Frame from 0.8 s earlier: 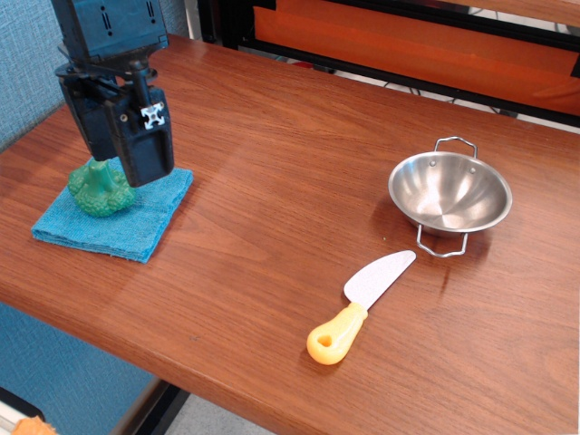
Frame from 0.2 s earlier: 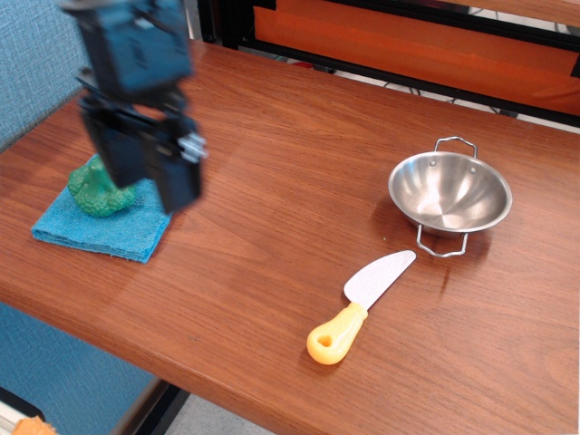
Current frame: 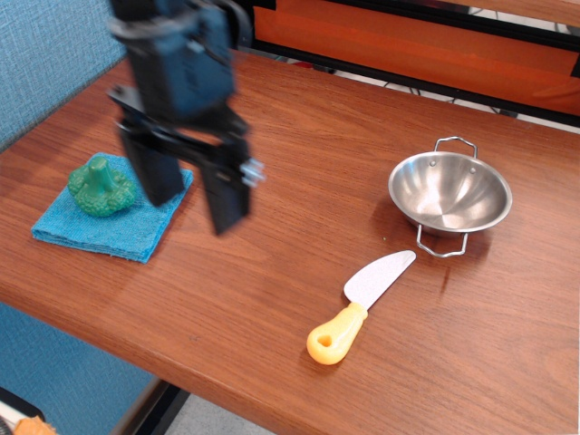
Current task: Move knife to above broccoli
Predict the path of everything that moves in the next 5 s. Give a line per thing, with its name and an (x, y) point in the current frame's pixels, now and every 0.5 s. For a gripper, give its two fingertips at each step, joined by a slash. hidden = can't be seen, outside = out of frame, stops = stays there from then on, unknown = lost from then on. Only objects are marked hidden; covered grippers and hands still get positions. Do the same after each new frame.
toy knife with yellow handle: (360, 305) (360, 305) (361, 306) (362, 306) (364, 306) (330, 279) (293, 227) (258, 183) (241, 149) (222, 138) (207, 140)
black robot gripper: (166, 201)/(230, 230) (243, 265)/(314, 296) (298, 307)/(365, 337) (317, 315)/(367, 339) (336, 324)/(369, 342) (303, 305)/(341, 320) (277, 260)/(320, 255) (262, 214)/(291, 195) (254, 171)/(273, 153) (237, 155)/(253, 136) (219, 157)/(238, 133)

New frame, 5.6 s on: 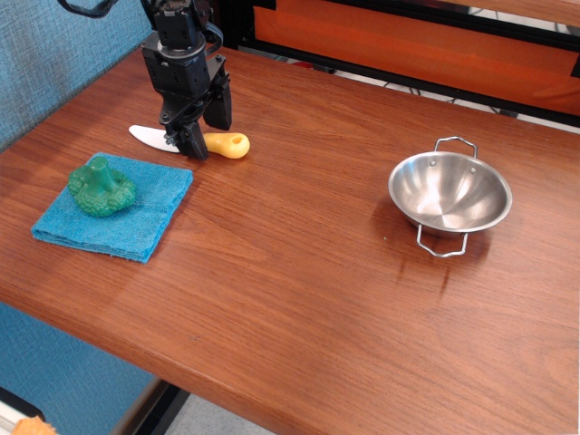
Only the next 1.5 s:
black robot gripper: (198, 159)/(221, 129) (233, 166)/(275, 145) (269, 173)/(329, 160) (298, 179)/(372, 173)

